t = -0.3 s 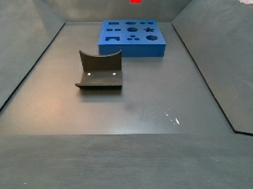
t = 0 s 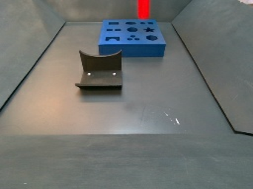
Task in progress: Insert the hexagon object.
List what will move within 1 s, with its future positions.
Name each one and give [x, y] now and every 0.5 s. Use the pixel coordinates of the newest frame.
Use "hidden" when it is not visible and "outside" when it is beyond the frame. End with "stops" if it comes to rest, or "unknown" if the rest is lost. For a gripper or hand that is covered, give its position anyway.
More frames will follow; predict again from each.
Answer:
red hexagonal peg: [144, 7] [155, 15] [155, 18]

